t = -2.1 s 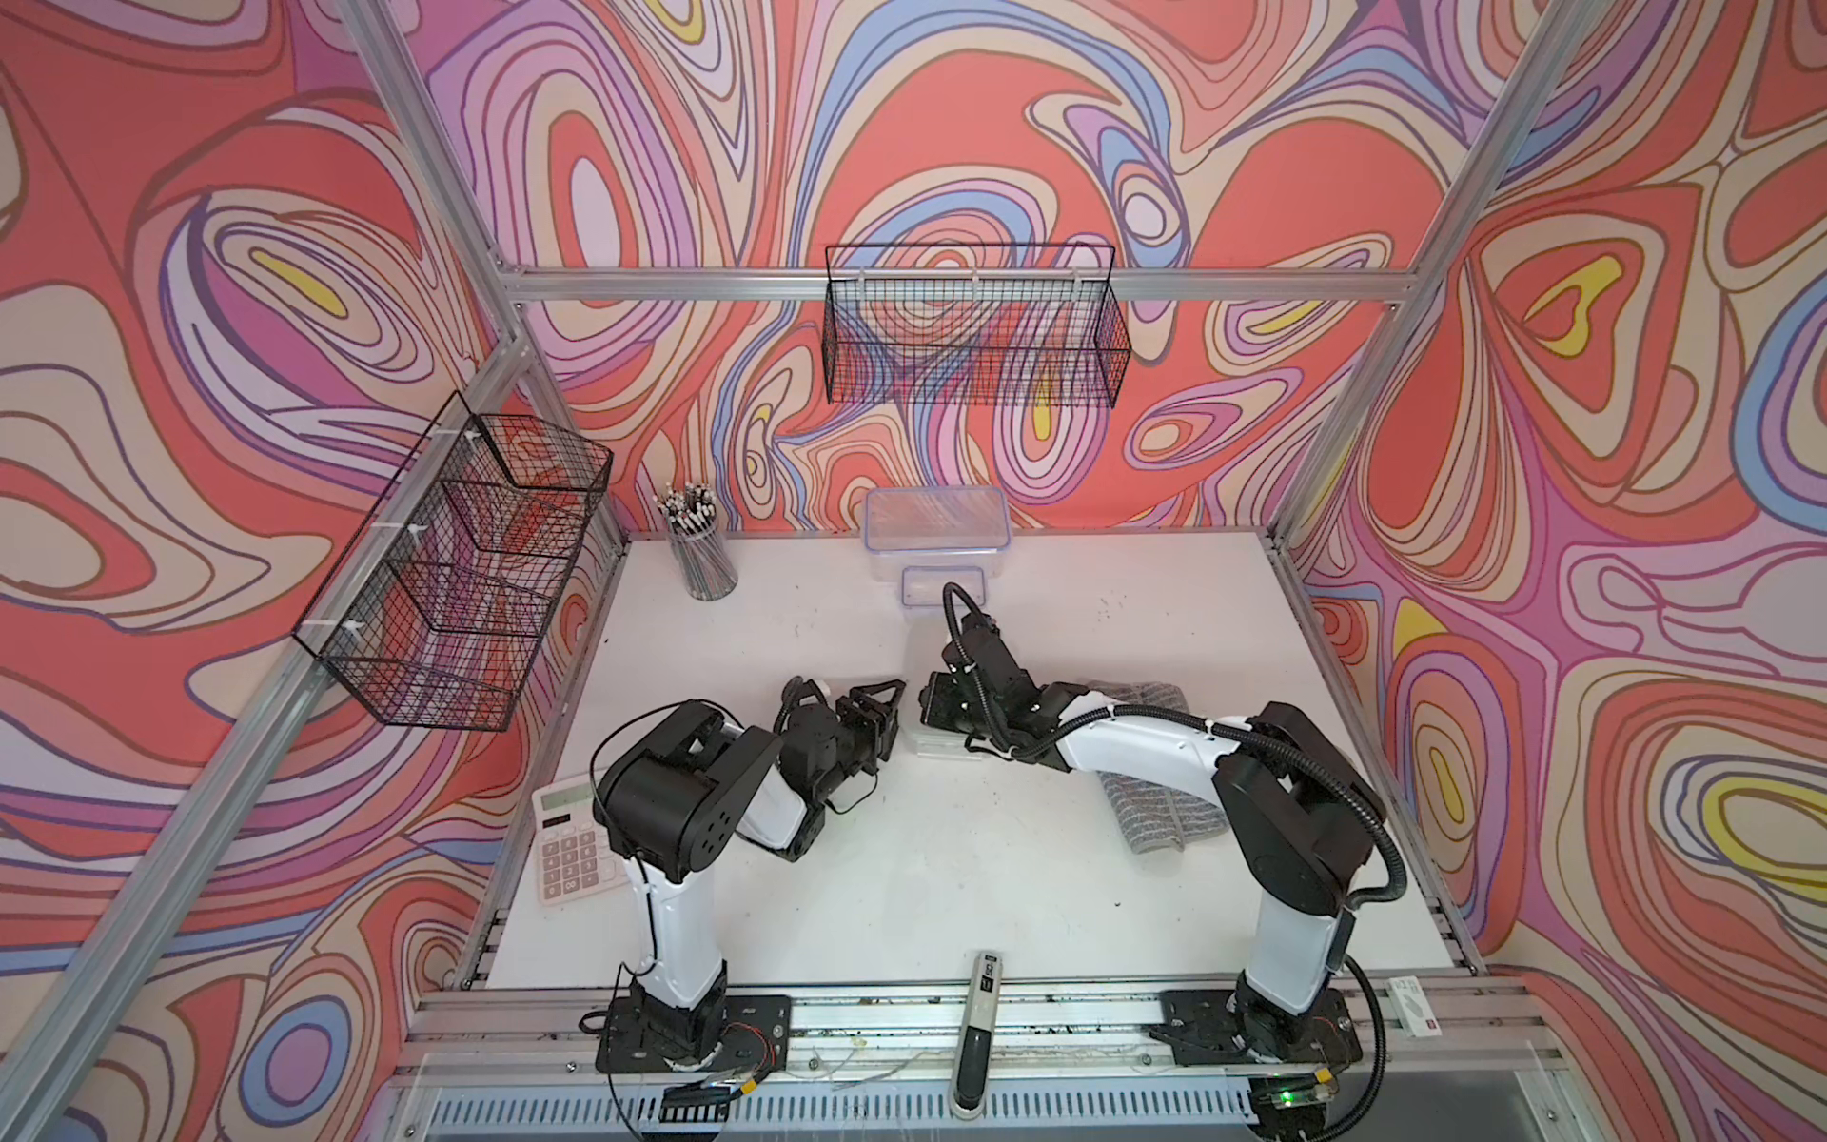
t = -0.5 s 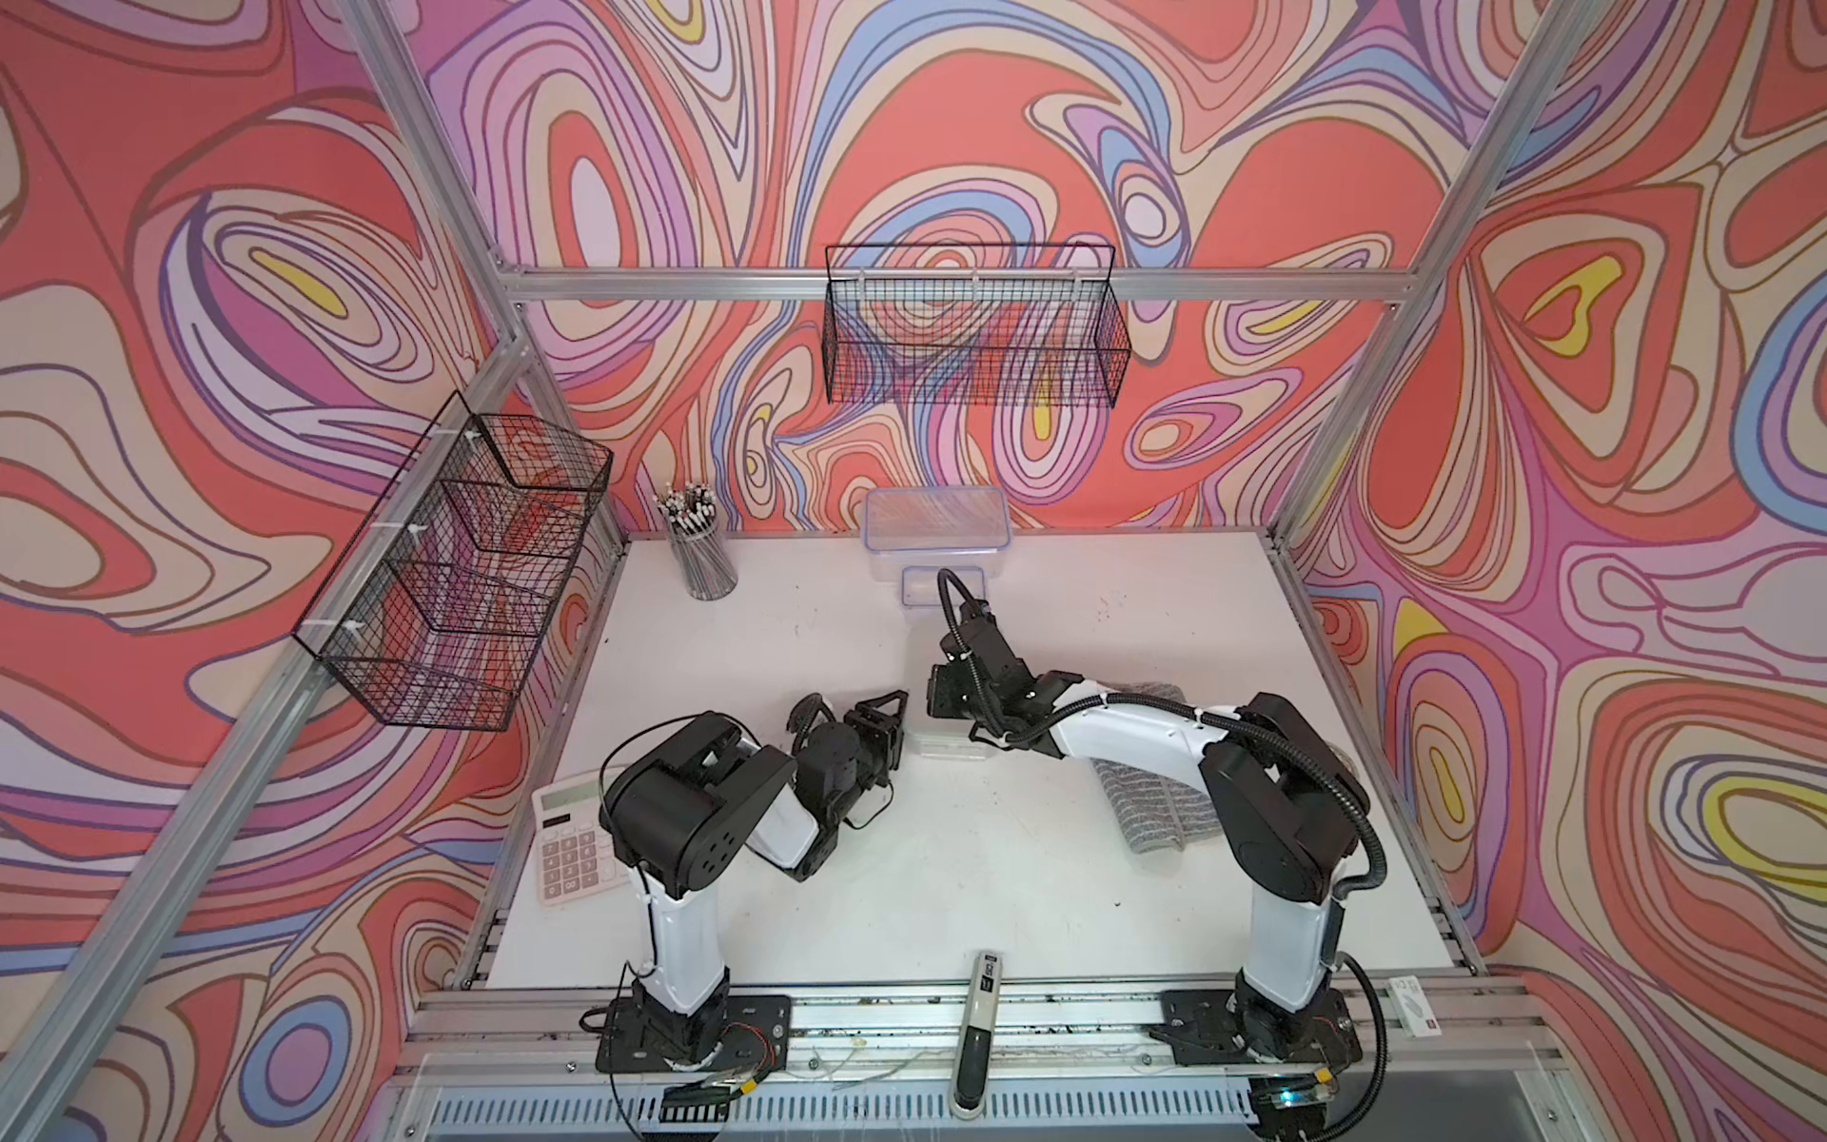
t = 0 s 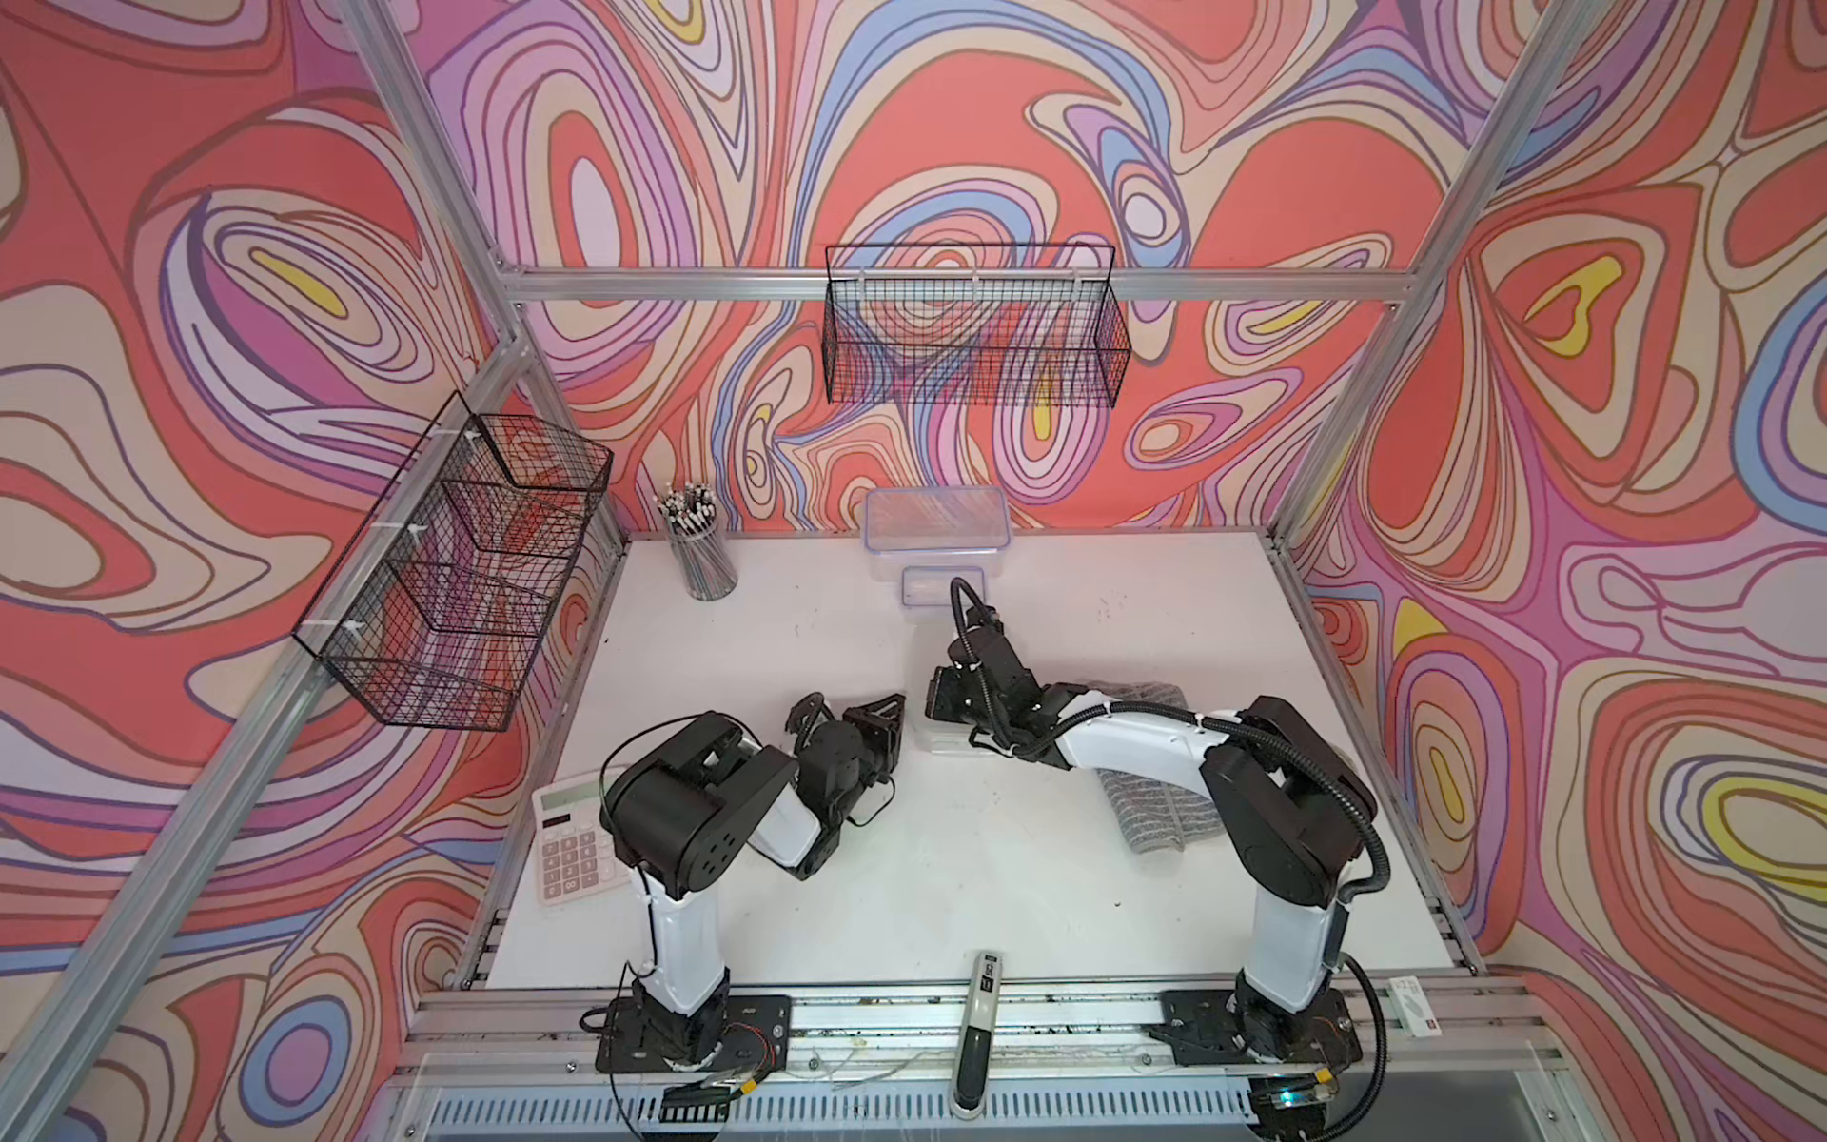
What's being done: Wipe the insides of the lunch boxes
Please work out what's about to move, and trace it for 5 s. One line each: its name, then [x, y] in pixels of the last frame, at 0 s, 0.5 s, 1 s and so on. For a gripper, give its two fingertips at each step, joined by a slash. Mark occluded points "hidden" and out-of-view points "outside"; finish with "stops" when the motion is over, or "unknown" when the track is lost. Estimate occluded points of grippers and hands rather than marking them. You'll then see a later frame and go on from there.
clear plastic lid: [956, 682] [956, 682] [956, 682] [961, 681] [968, 678] [976, 675] [998, 655] [1030, 625] [958, 562] [847, 598] [757, 668]
left gripper: [905, 697]/[899, 739] [907, 691]/[901, 736] [912, 685]/[907, 731] [920, 679]/[913, 721] [925, 673]/[918, 708] [931, 667]/[923, 696] [967, 650]/[959, 672] [1023, 625]/[1017, 642] [952, 573]/[944, 591] [858, 612]/[849, 626] [795, 680]/[786, 687]
right gripper: [933, 688]/[931, 717] [933, 688]/[931, 717] [935, 690]/[932, 718] [947, 683]/[944, 712] [964, 671]/[962, 700] [981, 659]/[980, 687] [1022, 661]/[1022, 690] [1080, 673]/[1080, 702] [1088, 679]/[1090, 708] [1062, 679]/[1065, 708] [1041, 679]/[1043, 708]

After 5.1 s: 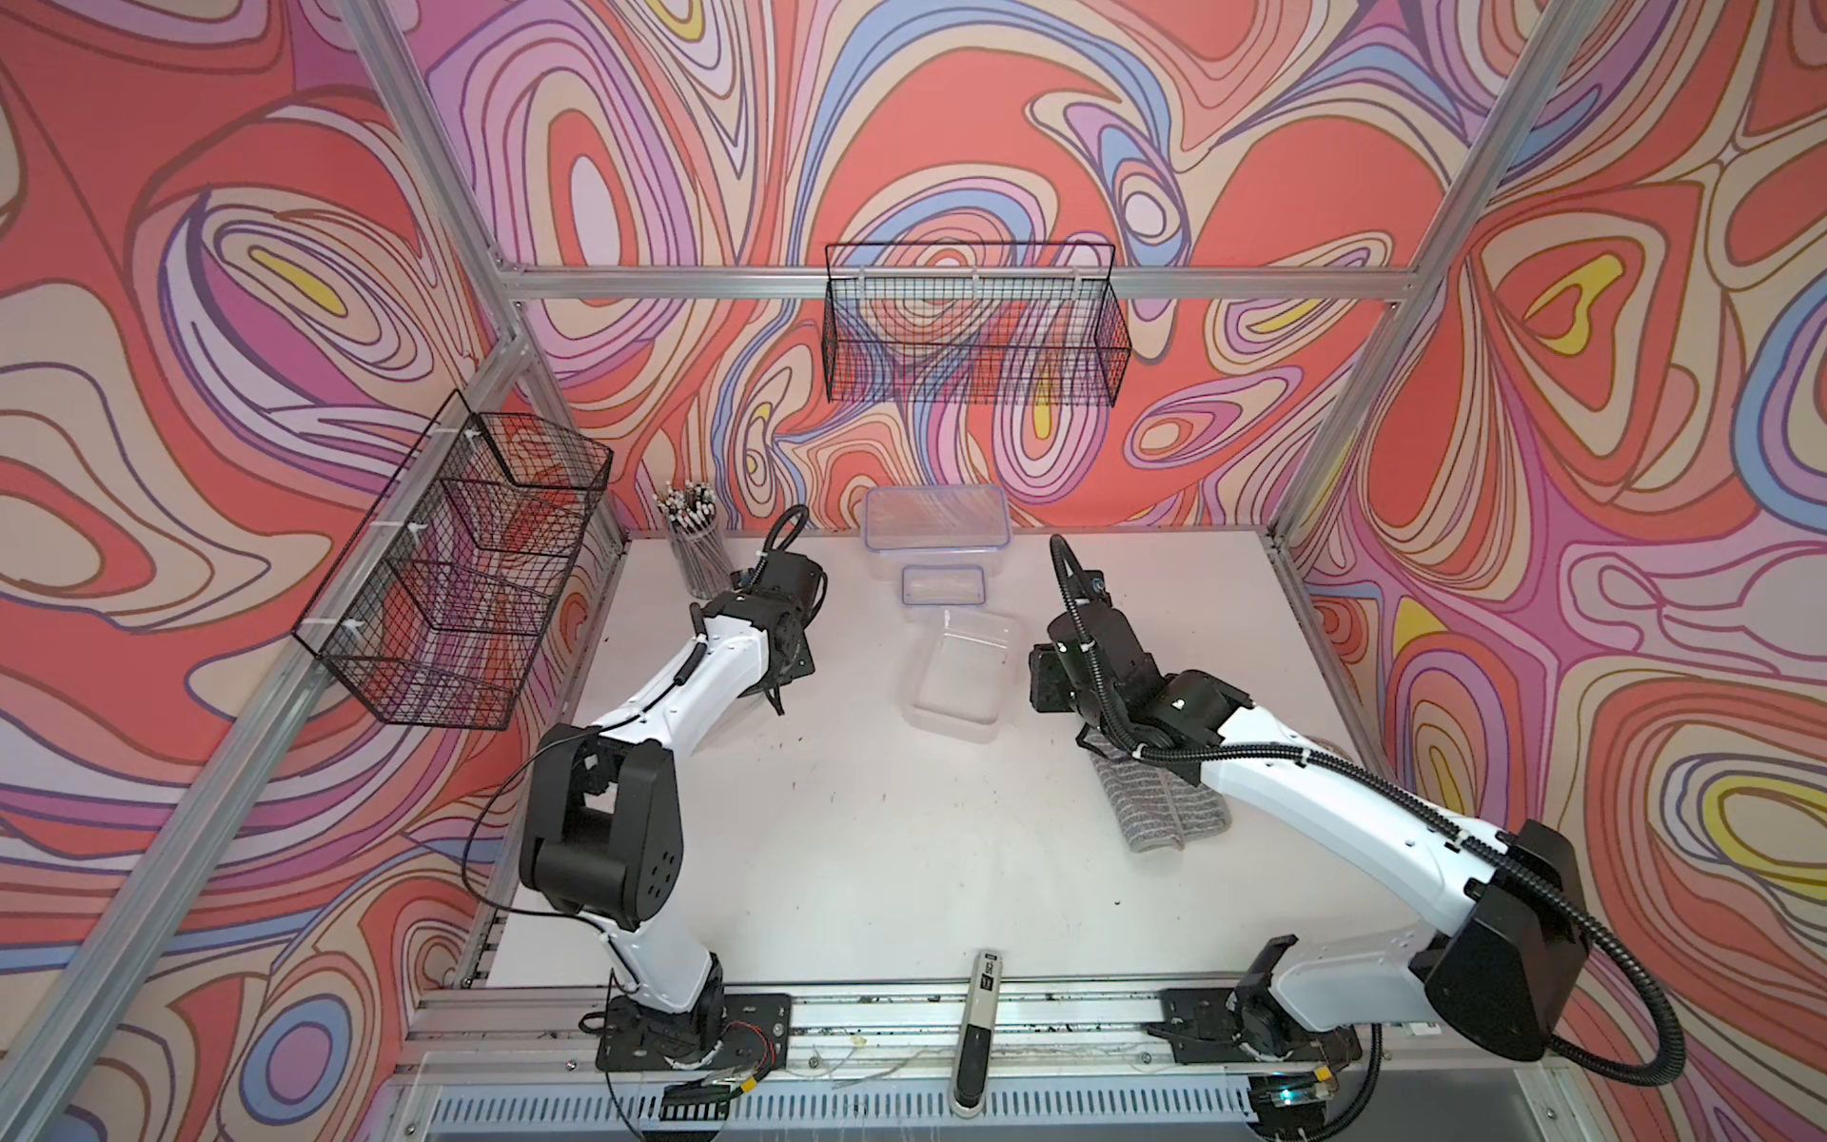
clear plastic lunch box: [965, 674] [965, 674] [965, 674] [965, 674] [965, 674] [965, 674] [965, 674] [965, 674] [966, 676] [966, 689] [963, 711]
grey striped cloth: [1150, 765] [1150, 765] [1150, 765] [1150, 765] [1150, 765] [1144, 760] [1118, 724] [1042, 668] [973, 637] [965, 659] [965, 701]
left gripper: [782, 694]/[774, 699] [796, 674]/[785, 679] [796, 662]/[785, 668] [802, 655]/[783, 659] [834, 641]/[809, 654] [883, 638]/[862, 657] [910, 639]/[898, 658] [923, 644]/[915, 661] [928, 658]/[919, 671] [927, 679]/[918, 689] [924, 705]/[914, 713]
right gripper: [1036, 679]/[1039, 708] [1036, 679]/[1039, 708] [1048, 679]/[1051, 708] [1064, 685]/[1068, 713] [1095, 697]/[1100, 725] [1108, 715]/[1117, 737] [1102, 693]/[1110, 707] [1043, 642]/[1048, 654] [973, 617]/[976, 628] [956, 644]/[960, 655] [956, 692]/[962, 700]

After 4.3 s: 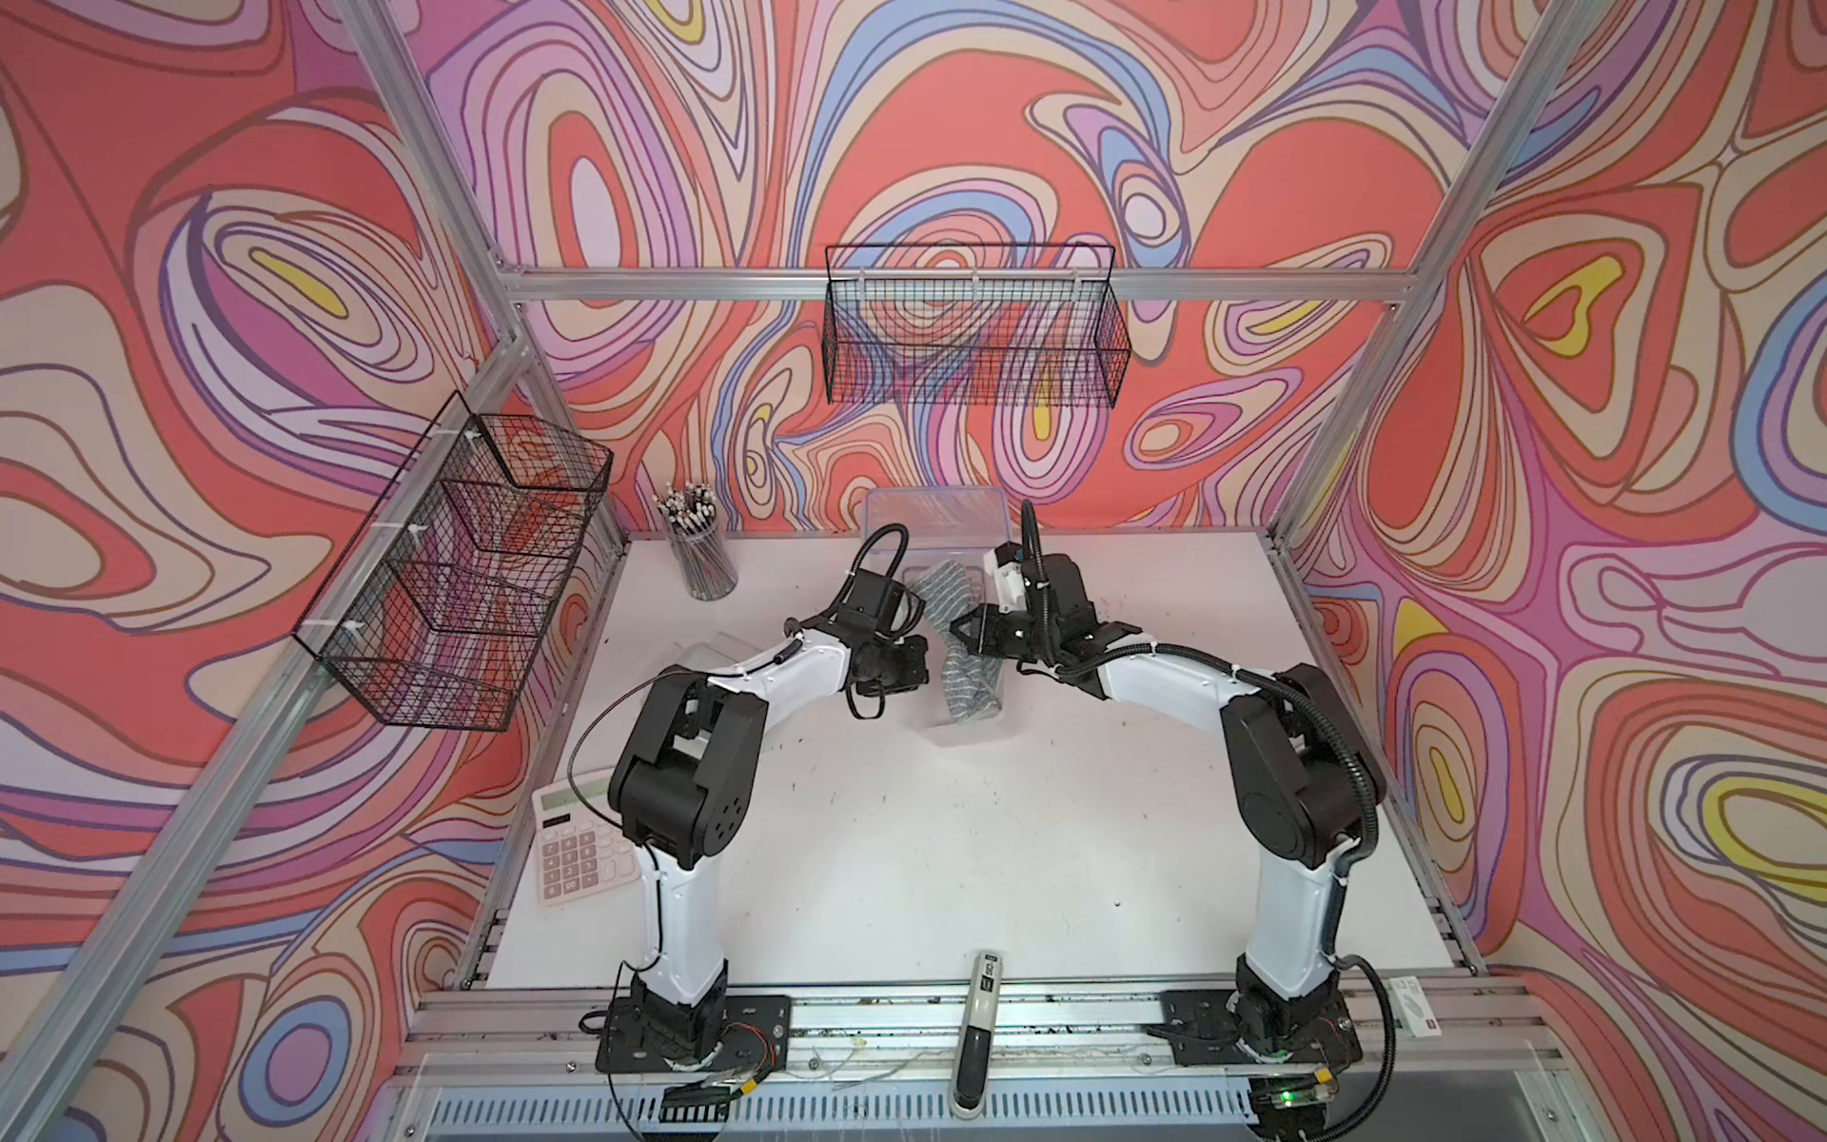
clear plastic lunch box: [968, 679] [964, 702] [961, 725] [961, 733] [960, 732] [954, 734] [961, 742] stops
grey striped cloth: [965, 642] [965, 684] [965, 726] [966, 740] [964, 739] [959, 742] [967, 742] stops
left gripper: [928, 668]/[919, 679] [925, 694]/[916, 703] [923, 720]/[912, 727] [924, 733]/[913, 739] stops
right gripper: [956, 625]/[959, 637] [956, 673]/[962, 682] [956, 720]/[964, 727] [959, 728]/[968, 734] [955, 731]/[963, 737] [948, 748]/[956, 754] [957, 728]/[966, 733] [963, 711]/[972, 717] [967, 713]/[975, 718] stops

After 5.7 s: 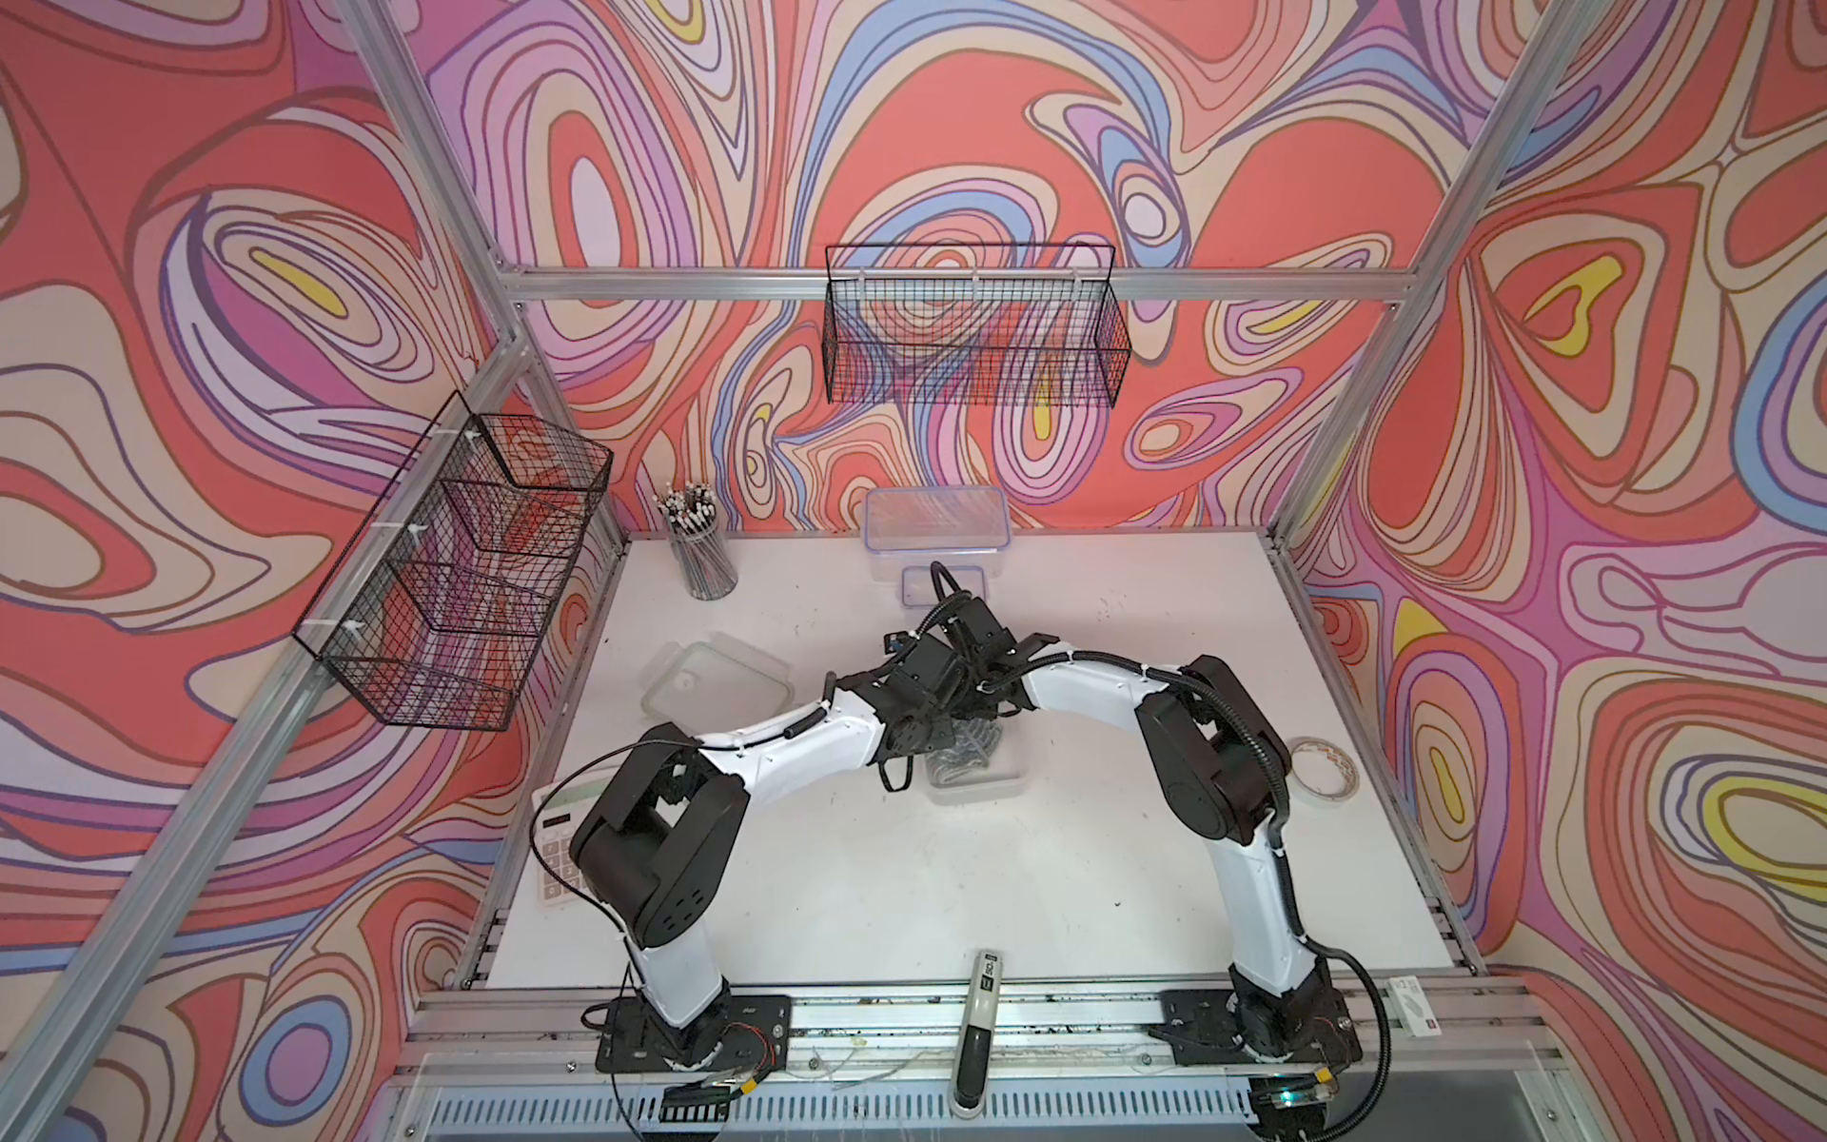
clear plastic lunch box: [971, 737] [968, 739] [965, 739] [965, 737] [967, 732] [965, 729] [953, 723] [925, 699] [870, 639] [817, 609] [776, 623]
grey striped cloth: [968, 731] [965, 744] [973, 745] [976, 738] [976, 727] [972, 718] [1013, 690] [1074, 674] [1108, 702] [1128, 719] [1129, 722]
left gripper: [933, 737]/[922, 742] [931, 737]/[919, 742] [928, 734]/[917, 740] [928, 734]/[916, 739] [930, 729]/[919, 735] [928, 723]/[917, 729] [915, 719]/[903, 725] [886, 700]/[875, 706] [837, 648]/[826, 654] [790, 624]/[778, 630] [750, 640]/[738, 646]
right gripper: [968, 708]/[976, 714] [960, 732]/[968, 738] [970, 739]/[978, 745] [978, 721]/[986, 726] [981, 701]/[990, 706] [975, 683]/[984, 691] [1016, 663]/[1023, 673] [1077, 650]/[1083, 662] [1109, 676]/[1116, 687] [1128, 691]/[1136, 702] [1128, 692]/[1137, 703]

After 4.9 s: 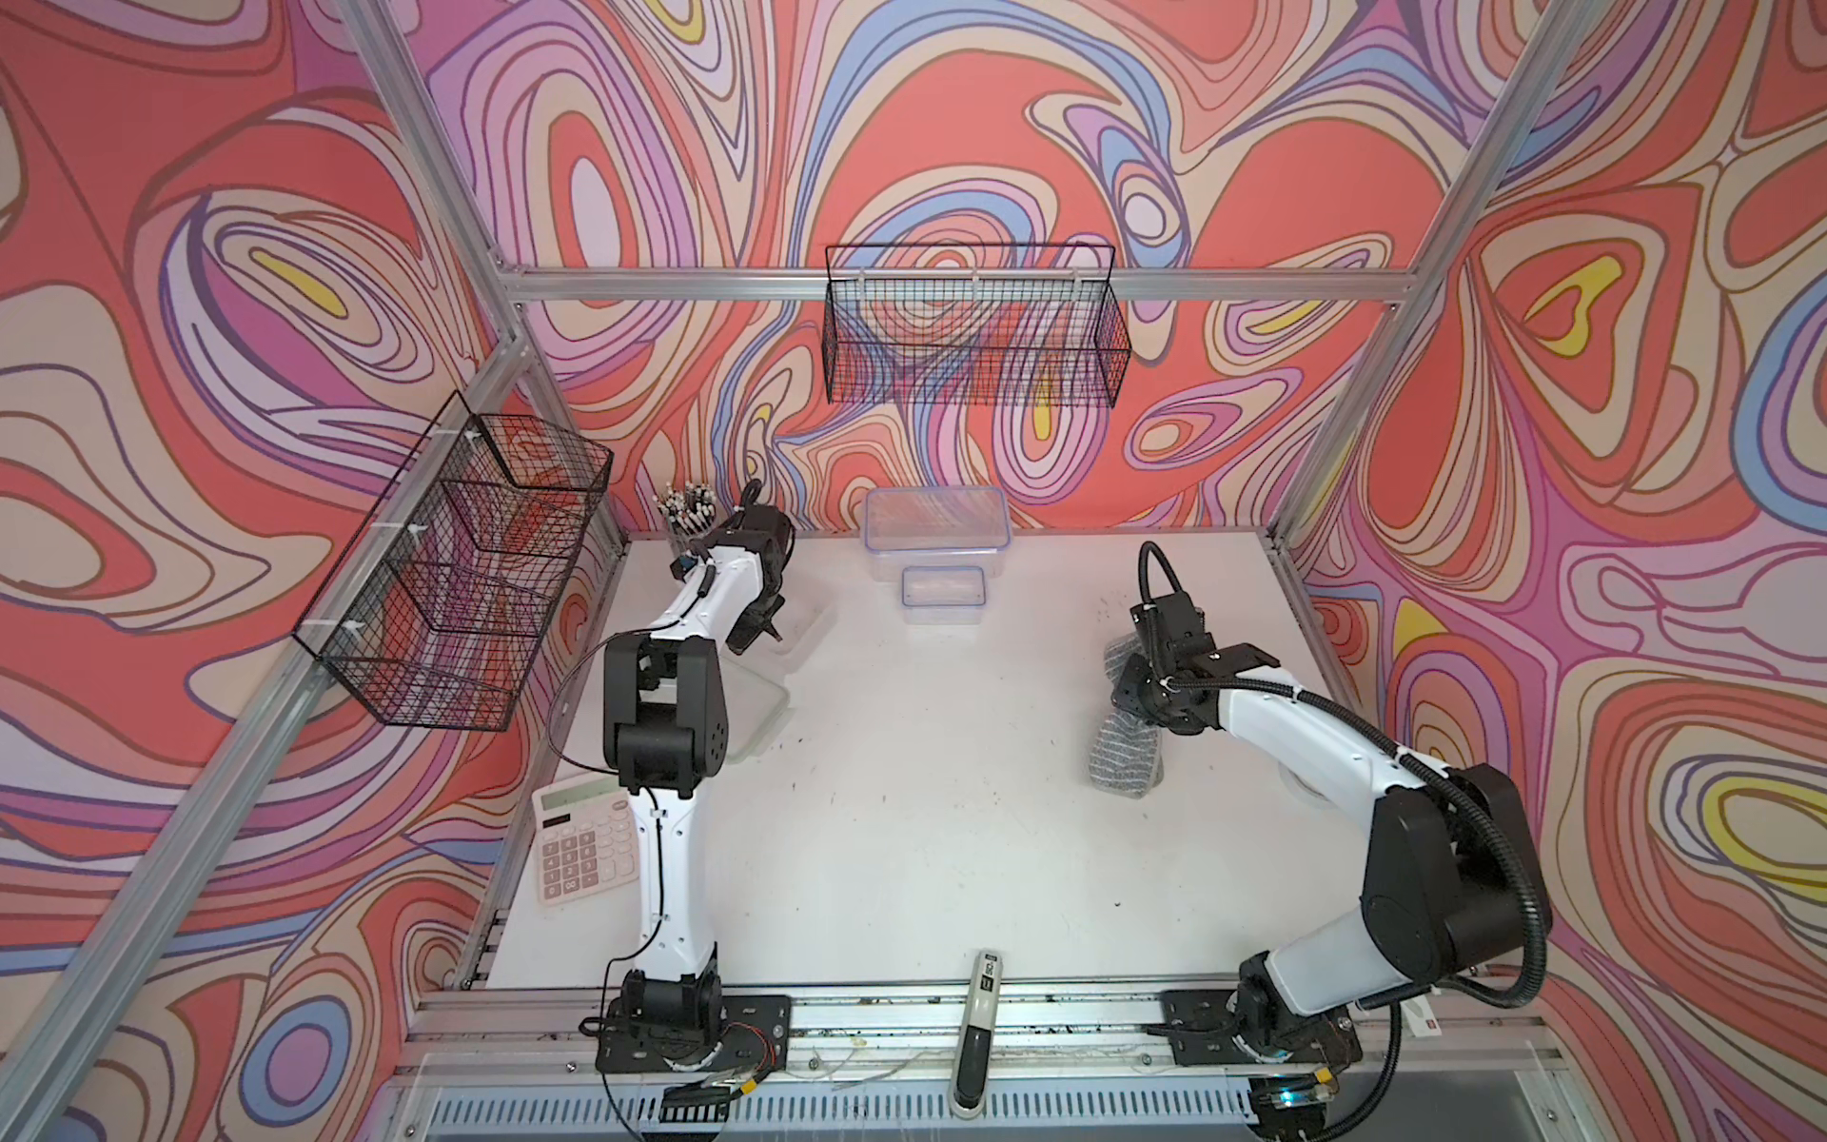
clear plastic lunch box: [776, 622] [774, 625] [774, 625] [772, 624] [761, 616] [745, 602] stops
small blue-rimmed lunch box: [945, 588] [945, 588] [945, 588] [945, 588] [945, 588] [945, 588] [945, 588] [945, 592] [945, 613] [945, 640] [941, 660]
left gripper: [751, 640]/[739, 645] [748, 645]/[731, 651] [759, 645]/[727, 660] [825, 608]/[797, 628] [892, 575]/[875, 598] [911, 576]/[897, 599] [921, 568]/[907, 593] [923, 571]/[909, 597] [920, 591]/[906, 617] [923, 617]/[907, 641] [925, 633]/[908, 658]
right gripper: [1128, 691]/[1136, 702] [1133, 699]/[1142, 711] [1120, 687]/[1142, 709] [1083, 631]/[1083, 660] [1027, 585]/[1025, 618] [981, 580]/[1010, 614] [973, 580]/[1002, 614] [974, 583]/[1001, 616] [976, 604]/[1004, 636] [972, 631]/[1003, 664] [980, 634]/[1006, 672]

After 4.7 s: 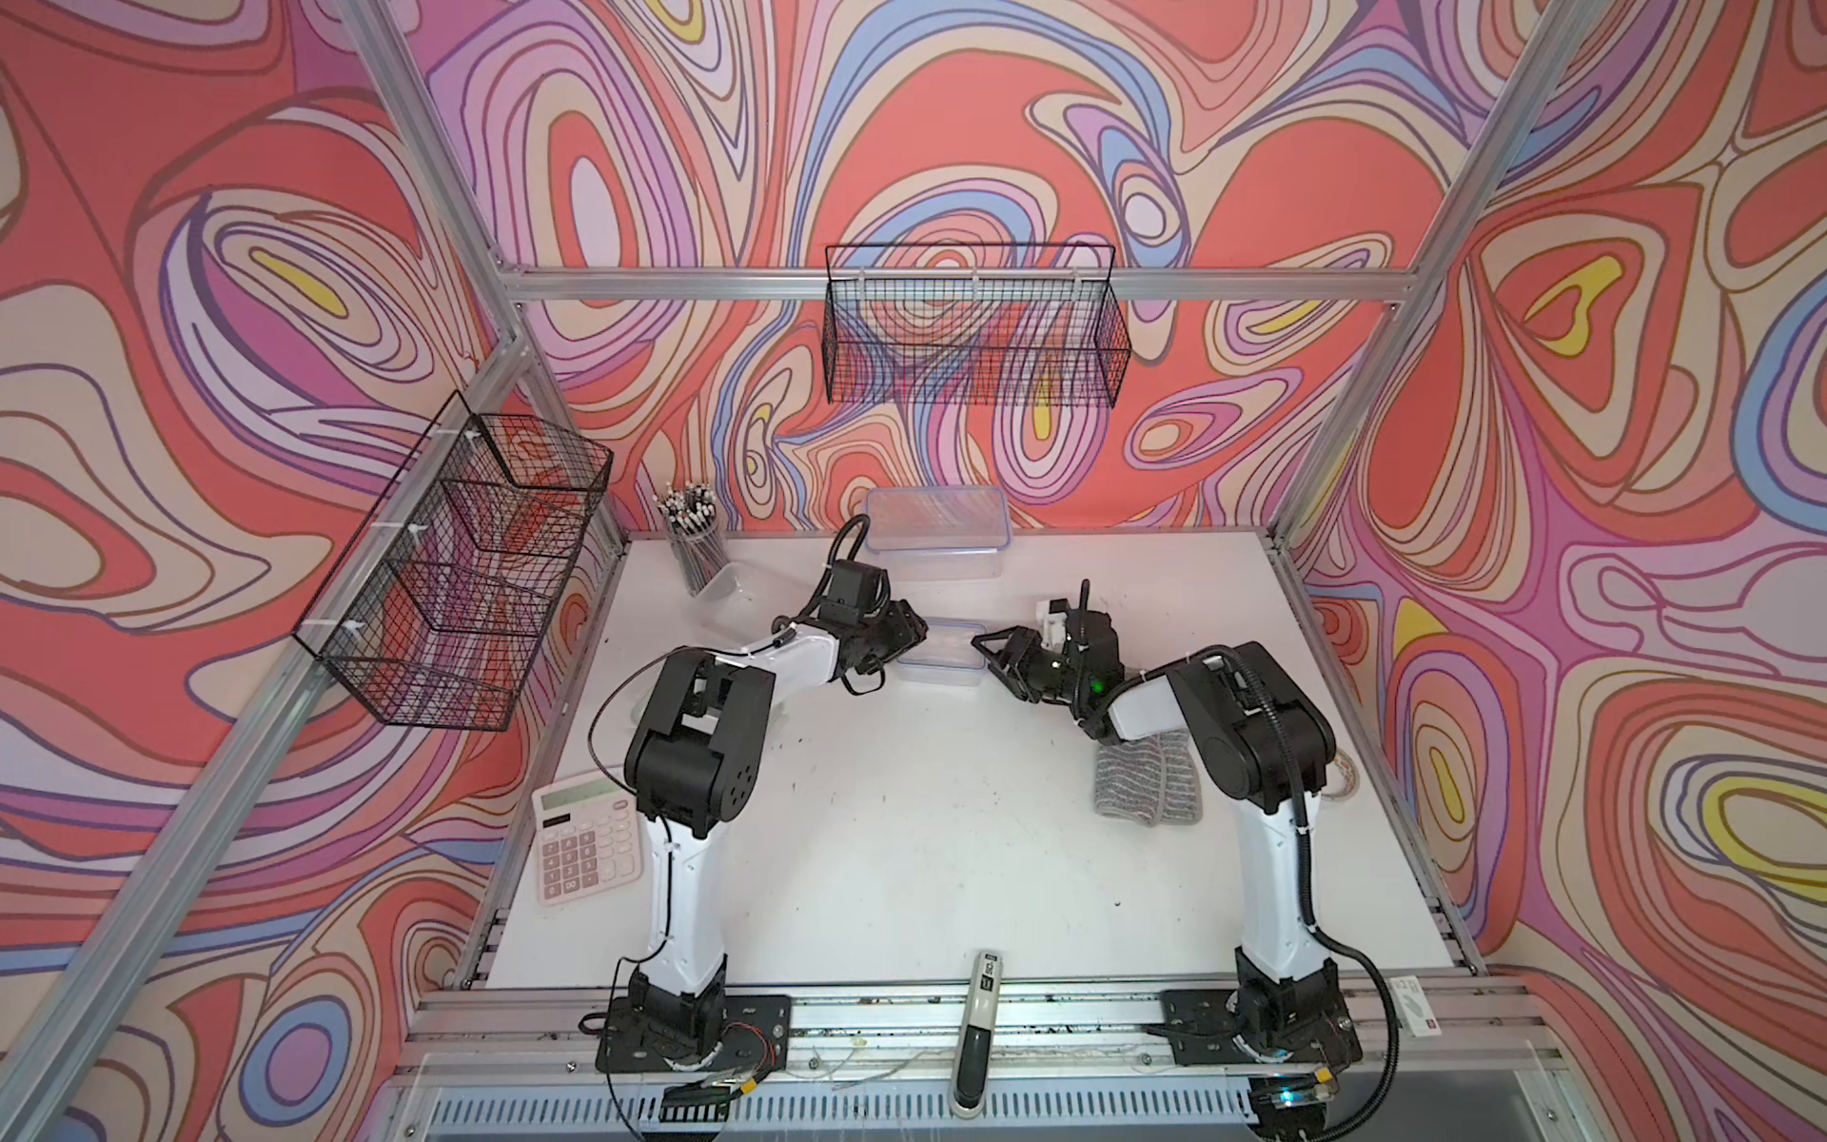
left gripper: [925, 625]/[908, 648] [925, 637]/[908, 662] [925, 651]/[905, 677] [937, 658]/[913, 687] [972, 659]/[944, 691] [981, 634]/[956, 668] [978, 607]/[955, 638] [973, 594]/[951, 622] [956, 634]/[939, 657] stops
right gripper: [971, 640]/[1002, 674] [985, 631]/[1008, 671] [988, 622]/[1011, 665] [1003, 640]/[1029, 680] [1010, 644]/[1039, 683] [1010, 640]/[1037, 678] [1003, 633]/[1026, 674] [996, 625]/[1016, 668] [996, 611]/[1013, 656] stops

